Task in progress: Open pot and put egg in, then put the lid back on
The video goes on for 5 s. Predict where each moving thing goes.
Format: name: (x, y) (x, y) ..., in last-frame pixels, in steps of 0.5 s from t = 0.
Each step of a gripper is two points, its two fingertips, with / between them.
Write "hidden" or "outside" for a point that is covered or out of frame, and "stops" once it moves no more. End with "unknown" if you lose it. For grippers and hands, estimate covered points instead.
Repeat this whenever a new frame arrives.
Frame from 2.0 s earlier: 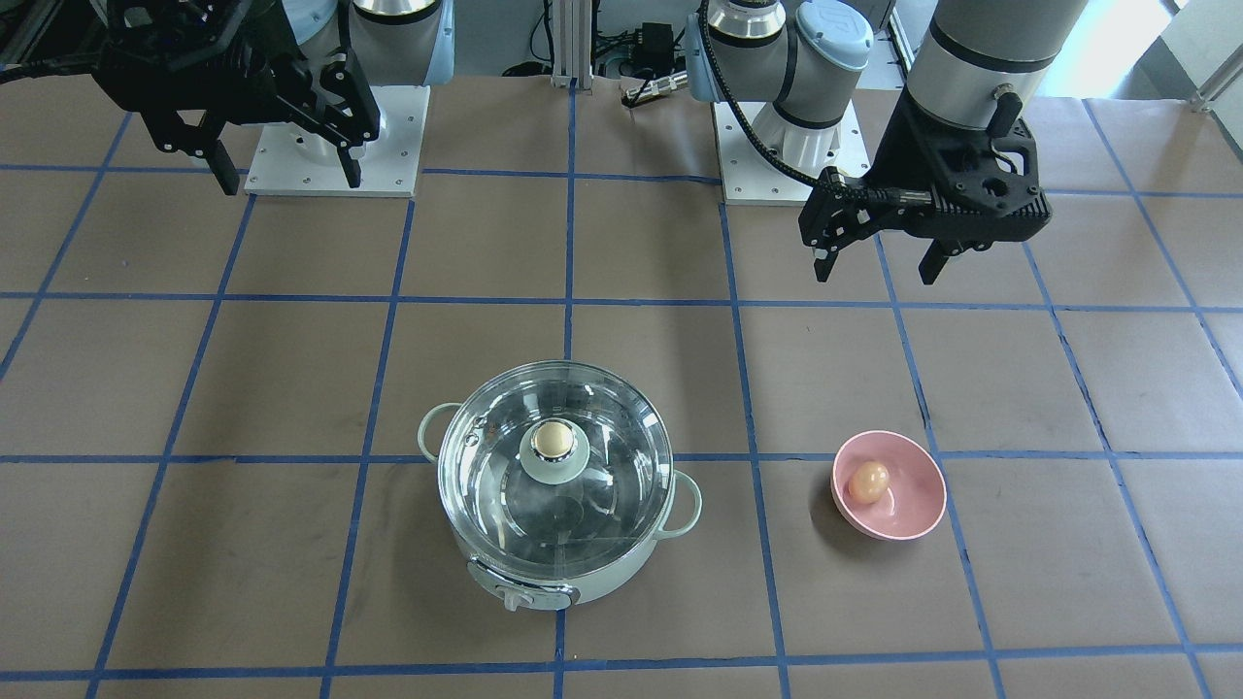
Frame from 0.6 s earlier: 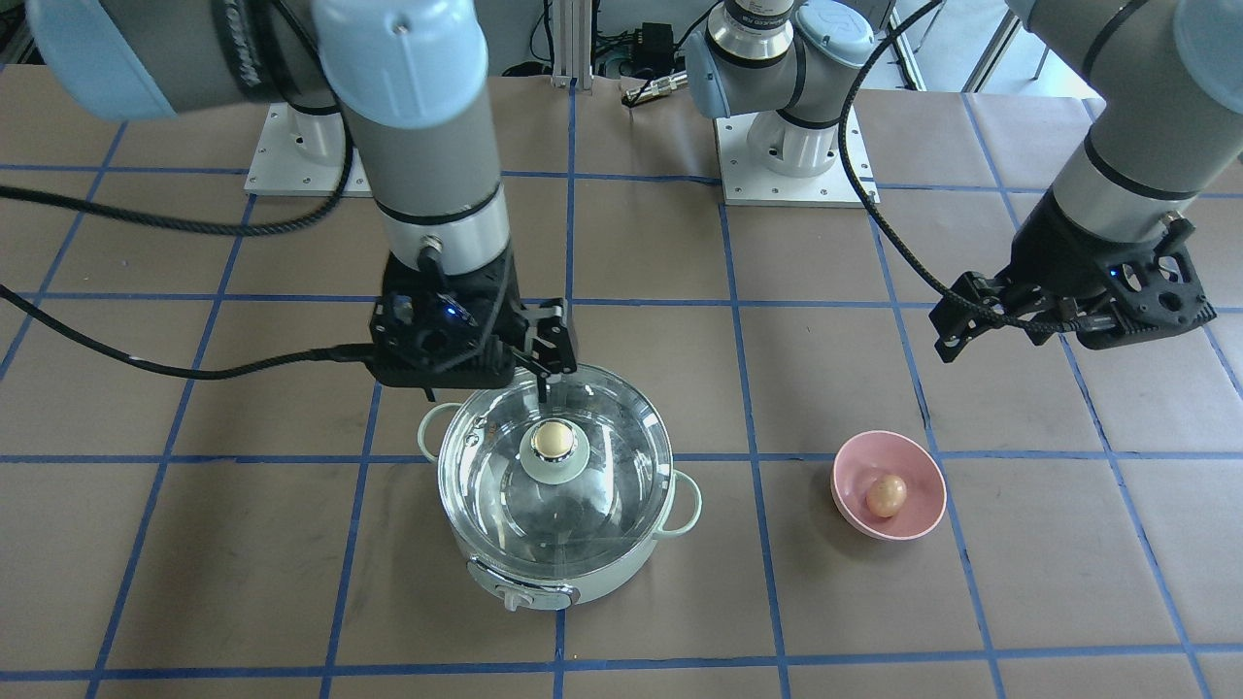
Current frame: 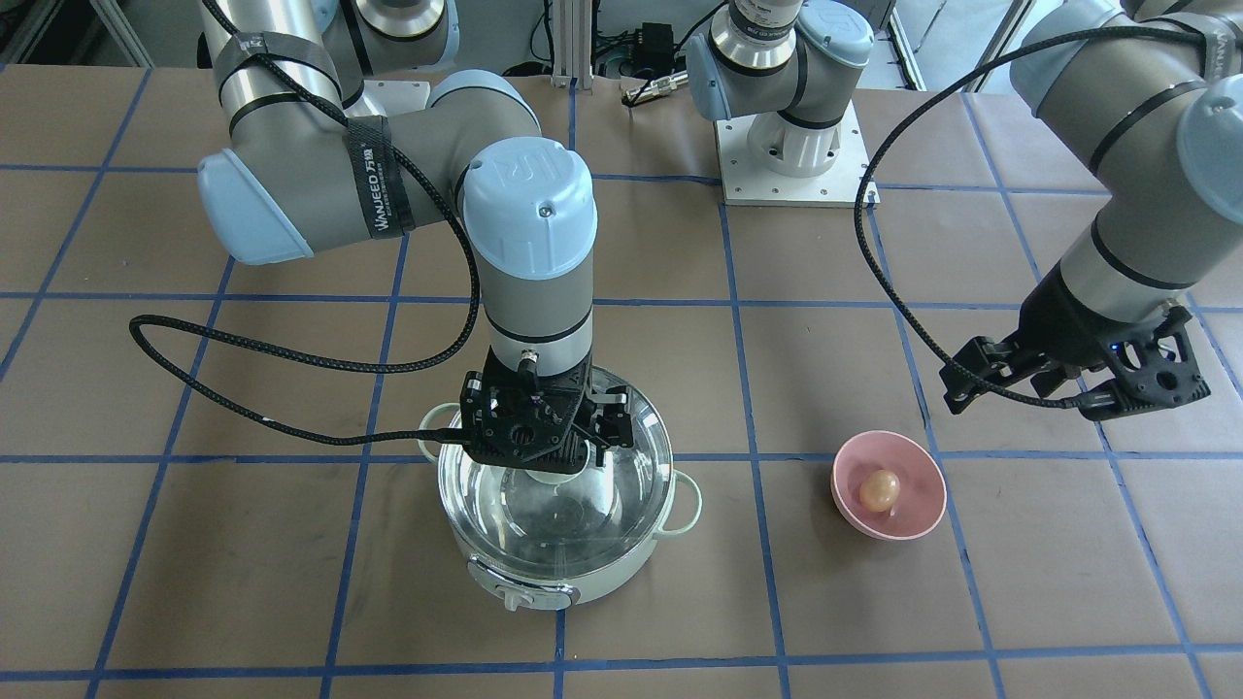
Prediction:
glass pot lid with knob: (555, 466) (555, 466) (555, 466) (555, 466) (544, 457) (529, 446) (422, 358) (357, 295) (328, 252) (299, 208) (293, 200)
robot's left gripper: (1034, 388)/(955, 404) (1013, 436)/(931, 430) (993, 454)/(914, 439) (967, 475)/(893, 453) (949, 484)/(889, 465) (941, 492)/(885, 474) (928, 493)/(878, 477) (924, 496)/(874, 480) (921, 501)/(871, 484) stops
robot's right gripper: (594, 460)/(507, 449) (594, 457)/(513, 447) (586, 457)/(520, 448) (577, 457)/(530, 451) (576, 453)/(531, 448) (554, 421)/(503, 419) (408, 303)/(351, 302) (327, 202)/(269, 204) (323, 180)/(265, 182) stops

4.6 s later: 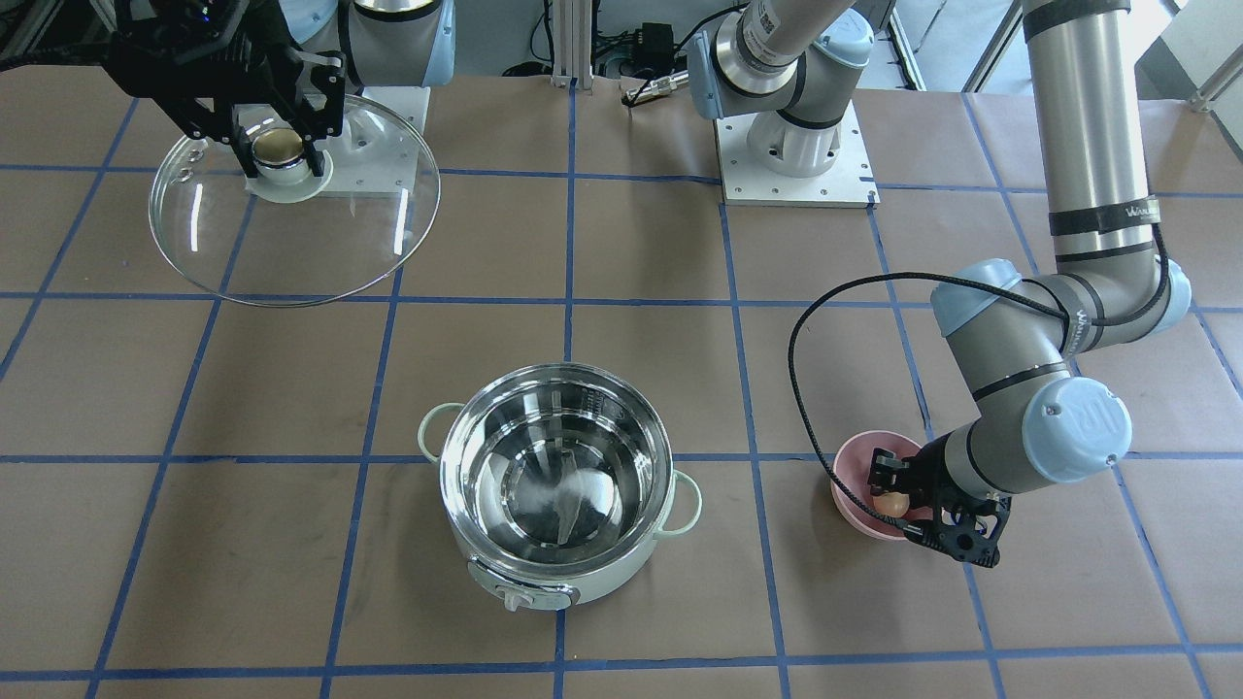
glass pot lid with knob: (293, 200) (293, 200) (293, 200) (293, 201) (293, 202) (277, 203) (255, 205) (246, 205) stops
brown egg: (891, 501) (899, 486) (907, 471) (839, 443) (747, 411) (667, 431) (591, 466) (572, 493) (568, 510) stops
robot's left gripper: (914, 501)/(873, 487) (912, 500)/(878, 489) (928, 479)/(891, 468) (884, 432)/(842, 423) (742, 404)/(698, 393) (638, 419)/(597, 404) (603, 467)/(566, 451) (593, 494)/(557, 478) (591, 500)/(557, 484) (588, 497)/(554, 483) (595, 496)/(544, 476)
robot's right gripper: (318, 177)/(260, 178) (318, 176)/(260, 177) (318, 176)/(260, 177) (317, 176)/(259, 177) (317, 177)/(259, 179) (314, 177)/(255, 180) (281, 180)/(221, 183) (268, 180)/(207, 184) stops

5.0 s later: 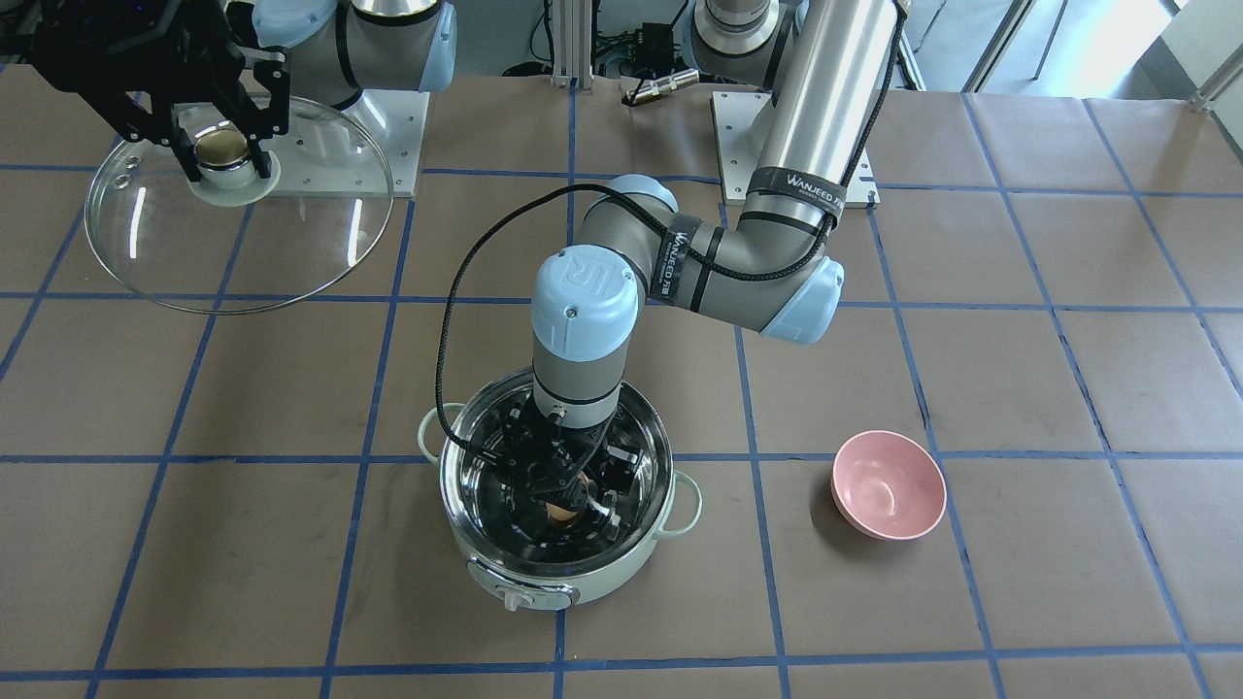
glass pot lid with knob: (239, 206) (298, 266) (356, 326) (415, 385) (498, 432) (558, 465) stops
robot's left gripper: (595, 496)/(544, 476) (621, 442)/(543, 413) (732, 387)/(642, 365) (894, 363)/(799, 355) (957, 347)/(864, 349) (954, 325)/(860, 330) (927, 313)/(834, 319) (922, 313)/(829, 318) stops
robot's right gripper: (264, 179)/(202, 182) (256, 179)/(193, 182) (263, 223)/(199, 226) (445, 358)/(389, 362) (569, 438)/(520, 439) (580, 449)/(533, 450) stops

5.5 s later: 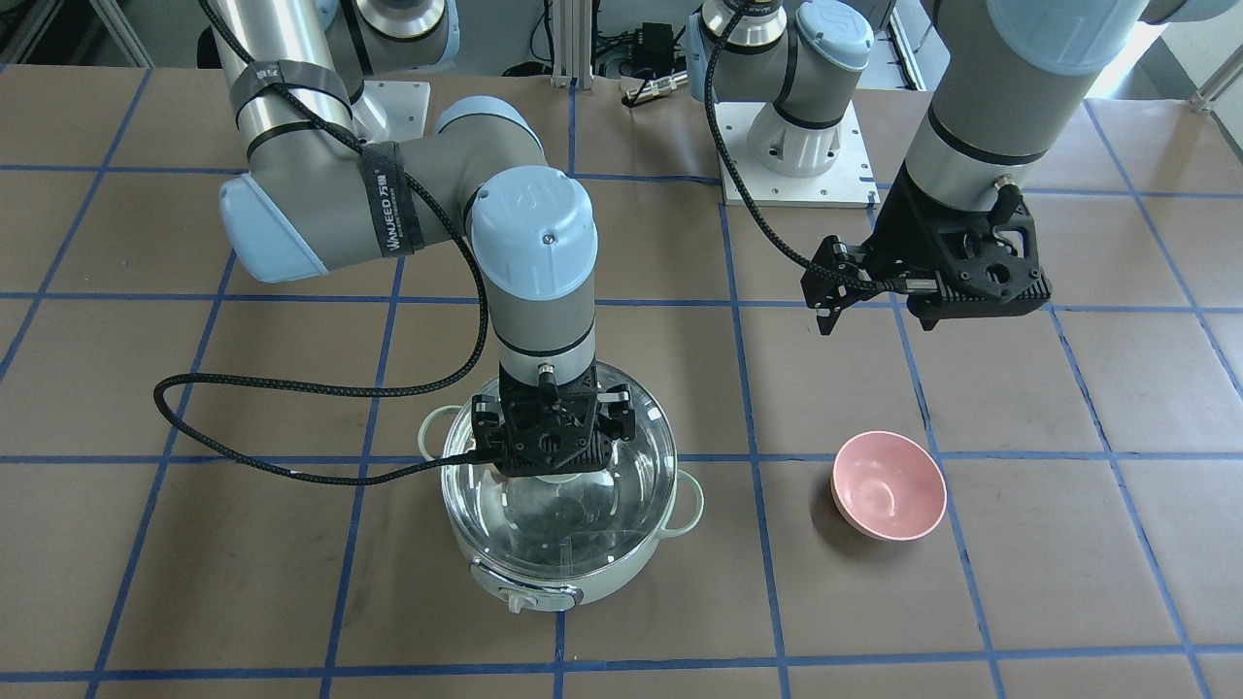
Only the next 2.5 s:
robot's right gripper: (588, 459)/(527, 463) (598, 452)/(511, 456) (512, 358)/(413, 362) (374, 244)/(266, 247) (332, 200)/(224, 202) (332, 199)/(223, 201)

